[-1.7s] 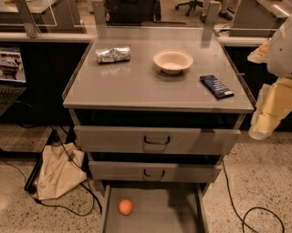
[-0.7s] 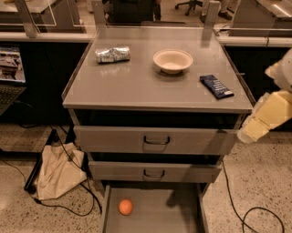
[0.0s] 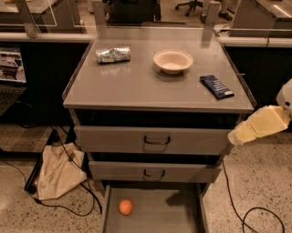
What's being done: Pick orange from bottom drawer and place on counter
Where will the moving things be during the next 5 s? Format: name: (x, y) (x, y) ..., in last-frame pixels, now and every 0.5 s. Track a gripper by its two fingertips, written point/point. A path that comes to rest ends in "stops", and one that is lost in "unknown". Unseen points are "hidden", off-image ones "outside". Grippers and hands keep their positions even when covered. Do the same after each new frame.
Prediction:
robot gripper with yellow fingers: (230, 139)/(235, 135) (228, 138)/(232, 136) (220, 143)/(225, 142) (207, 151)/(212, 152) (187, 158)/(193, 161) (176, 163)/(182, 166) (174, 169)/(179, 172) (168, 174)/(174, 178) (158, 180)/(163, 183) (152, 186)/(157, 190) (146, 190)/(151, 194)

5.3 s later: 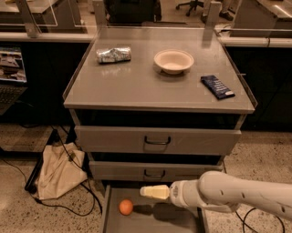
robot gripper with yellow fingers: (141, 191)/(146, 196) (137, 192)/(141, 198) (133, 193)/(137, 199) (132, 195)/(136, 200) (130, 198)/(134, 204) (129, 201)/(133, 207) (128, 202)/(132, 208) (124, 203)/(129, 209) (120, 203)/(123, 209) (116, 203)/(118, 209) (115, 203)/(117, 209)

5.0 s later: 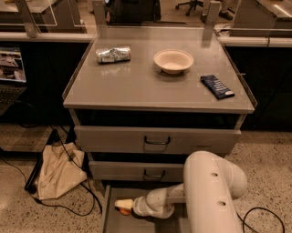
orange: (125, 207) (125, 207) (125, 207) (125, 207) (125, 208) (125, 208) (125, 208) (129, 209) (134, 210) (138, 209) (137, 209)
robot gripper with yellow fingers: (115, 203)/(117, 209) (113, 201)/(115, 207) (112, 199)/(114, 205) (114, 200)/(115, 206) (119, 203)/(120, 209) (118, 203)/(120, 209) (118, 203)/(120, 209) (123, 203)/(124, 211) (128, 203)/(129, 213) (131, 203)/(133, 212) (131, 203)/(132, 212)

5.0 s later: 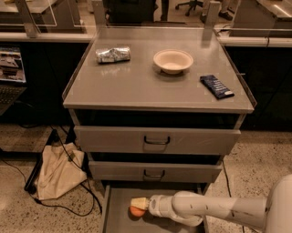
orange: (137, 209) (133, 207) (126, 202) (127, 199) (128, 181) (132, 168) (135, 159) (133, 153) (134, 133) (137, 113) (137, 109)
robot gripper with yellow fingers: (131, 203)/(132, 212) (126, 202)/(131, 208) (117, 202)/(130, 197) (116, 199)/(132, 192) (116, 184)/(136, 172) (120, 172)/(140, 158) (122, 163)/(143, 149) (120, 158)/(141, 142) (121, 138)/(144, 122) (122, 118)/(147, 101) (123, 113)/(147, 97)

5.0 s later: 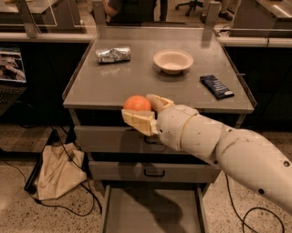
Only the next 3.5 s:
orange: (137, 109) (143, 90) (150, 78) (153, 75) (155, 71) (153, 64) stops
robot gripper with yellow fingers: (123, 113)/(147, 97) (130, 94)/(153, 79) (136, 81)/(160, 68) (140, 76)/(164, 66) (141, 71)/(167, 64) (139, 63)/(164, 57) stops

